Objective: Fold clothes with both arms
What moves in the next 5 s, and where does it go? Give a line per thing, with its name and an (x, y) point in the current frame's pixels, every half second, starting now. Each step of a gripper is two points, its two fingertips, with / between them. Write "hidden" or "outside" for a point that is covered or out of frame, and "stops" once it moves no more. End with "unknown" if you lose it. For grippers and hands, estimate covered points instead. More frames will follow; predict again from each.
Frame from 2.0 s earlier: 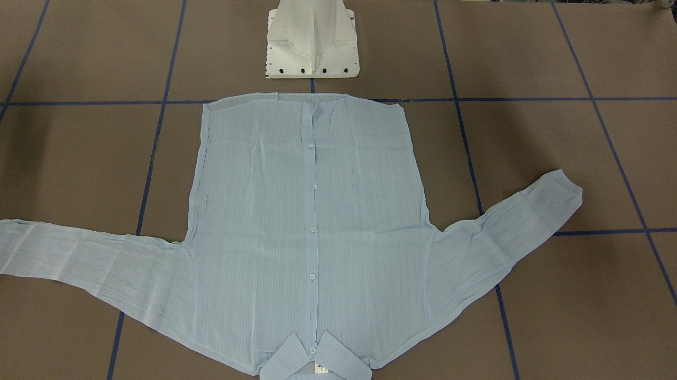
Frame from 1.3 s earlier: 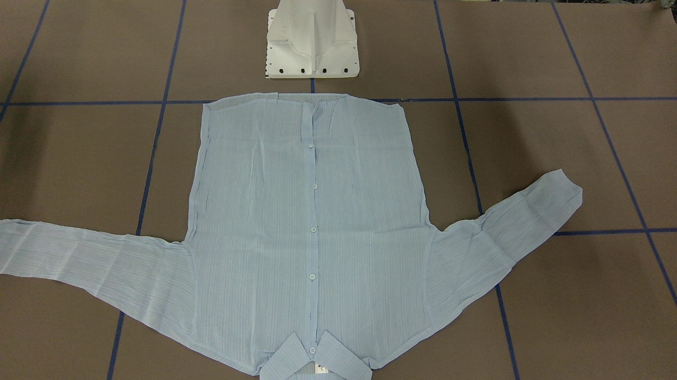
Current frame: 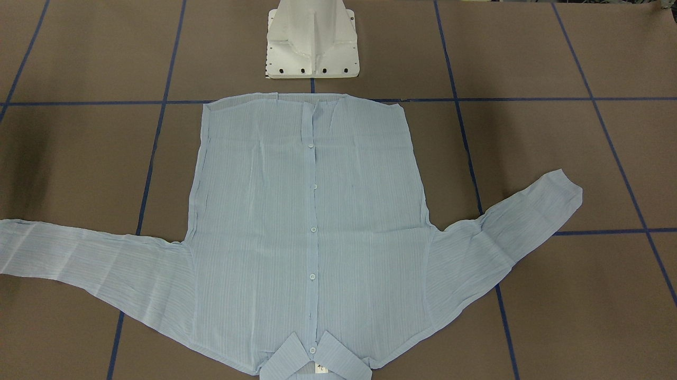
light blue button-up shirt: (299, 239) (299, 239) (299, 239) (299, 239) (300, 239) (301, 239) (302, 239) (310, 239) (319, 237) (328, 236) (334, 234)
robot's left gripper: outside outside outside outside outside outside outside outside stops
robot's right gripper: outside outside outside outside outside outside outside (99, 233)/(99, 233) (219, 234)/(219, 234) (340, 243)/(340, 243) (382, 236)/(382, 236)

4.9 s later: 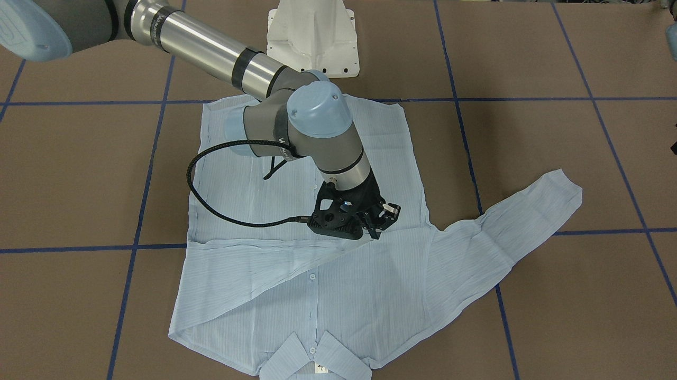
robot's left gripper: outside/(675, 153) outside/(664, 155) (662, 173)/(625, 169) (623, 186)/(590, 184) (606, 193)/(580, 194) (596, 193)/(571, 194) (587, 192)/(564, 193) (584, 192)/(563, 192) (581, 192)/(566, 193) (565, 192)/(565, 192) (503, 210)/(503, 211)
robot's right gripper: (377, 236)/(377, 236) (385, 237)/(385, 237) (402, 238)/(376, 233) (376, 246)/(337, 237) (307, 254)/(271, 243) (274, 256)/(239, 246) (257, 253)/(223, 243) (257, 252)/(223, 242) (257, 252)/(223, 243) (256, 252)/(221, 242) (201, 257)/(166, 249)

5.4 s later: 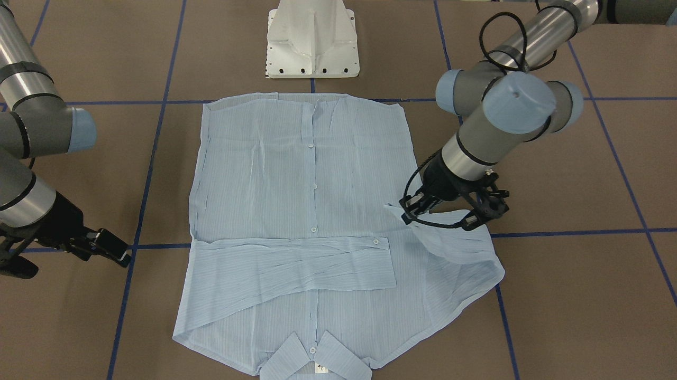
robot's left gripper: (405, 222)/(404, 222) (315, 240)/(315, 240) (284, 238)/(284, 239) (269, 240)/(268, 241) (263, 239)/(257, 242) (274, 212)/(253, 219) (332, 173)/(312, 174) (358, 175)/(339, 173) (359, 175)/(339, 173) (361, 176)/(340, 174) (364, 178)/(344, 176)
robot's right gripper: (128, 263)/(92, 258) (109, 263)/(73, 258) (106, 263)/(69, 257) (102, 263)/(66, 257) (101, 264)/(66, 257) (139, 250)/(106, 242) (226, 177)/(197, 167) (226, 124)/(201, 111) (218, 113)/(196, 100) (219, 113)/(198, 101) (210, 111)/(205, 108)

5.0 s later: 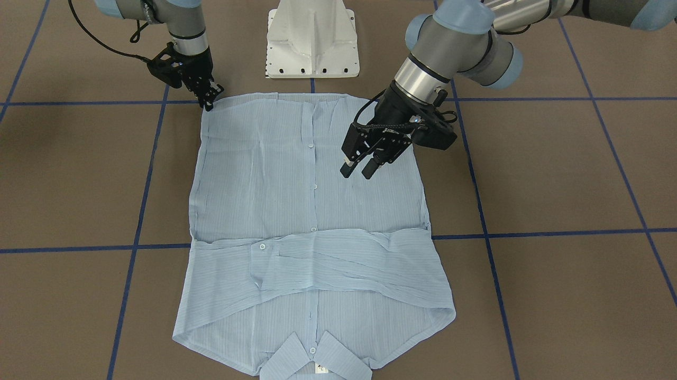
robot's left gripper: (364, 178)/(344, 176) (368, 166)/(348, 165) (402, 118)/(384, 120) (405, 104)/(389, 108) (403, 104)/(389, 107) (401, 104)/(388, 108) (402, 107)/(390, 110) (401, 109)/(393, 111) (397, 102)/(397, 102) (393, 93)/(393, 94) (409, 139)/(409, 139)
robot's right gripper: (210, 111)/(205, 108) (209, 106)/(209, 106) (211, 101)/(211, 101) (212, 101)/(212, 101) (208, 100)/(208, 100) (206, 99)/(206, 99) (206, 99)/(206, 99) (206, 98)/(206, 98) (206, 94)/(206, 94) (205, 92)/(205, 92) (194, 123)/(194, 123)

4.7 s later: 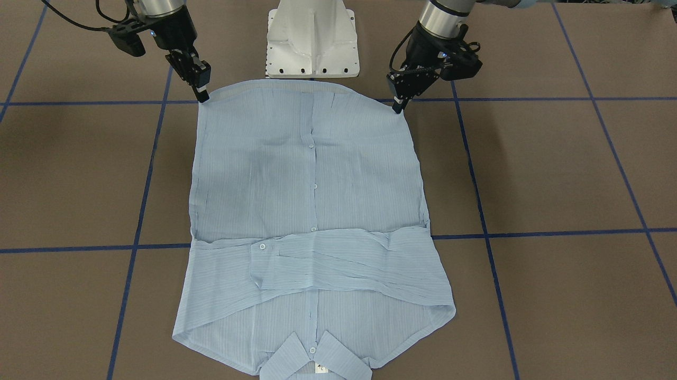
light blue button-up shirt: (312, 231) (312, 249) (312, 266) (312, 280) stops
robot's left gripper: (396, 112)/(396, 112) (426, 158)/(426, 158) (435, 206)/(435, 206) (440, 266)/(439, 266) (442, 298)/(442, 299) (445, 305)/(445, 305) (446, 305)/(446, 305) (452, 301)/(441, 306) (456, 295)/(440, 302) (459, 290)/(444, 297) (460, 290)/(445, 296)
robot's right gripper: (205, 102)/(205, 102) (177, 144)/(177, 144) (158, 208)/(158, 208) (165, 270)/(165, 270) (173, 300)/(173, 300) (182, 313)/(182, 313) (180, 316)/(180, 316) (184, 318)/(183, 316) (192, 300)/(178, 283) (194, 239)/(181, 225) (195, 220)/(182, 206)

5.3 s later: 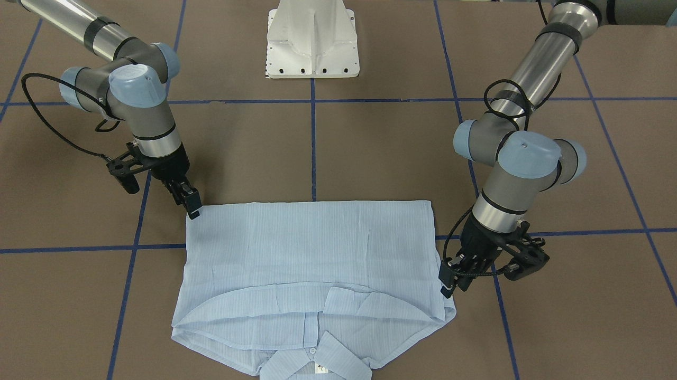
light blue button-up shirt: (312, 280) (312, 280) (302, 269) (273, 237) (256, 203) (247, 167) (244, 156) stops
robot's left gripper: (460, 290)/(445, 296) (462, 289)/(446, 295) (462, 287)/(447, 293) (461, 285)/(446, 291) (451, 260)/(436, 264) (418, 206)/(402, 208) (386, 167)/(368, 171) (372, 159)/(354, 163) (369, 160)/(351, 164) (366, 163)/(352, 166) (365, 171)/(365, 171)
robot's right gripper: (195, 218)/(182, 204) (194, 216)/(187, 208) (191, 205)/(191, 204) (179, 143)/(179, 143) (192, 70)/(192, 70) (209, 32)/(204, 28) (213, 59)/(191, 41) (204, 114)/(184, 95) (199, 124)/(179, 105) (201, 127)/(180, 108) (206, 124)/(185, 106)

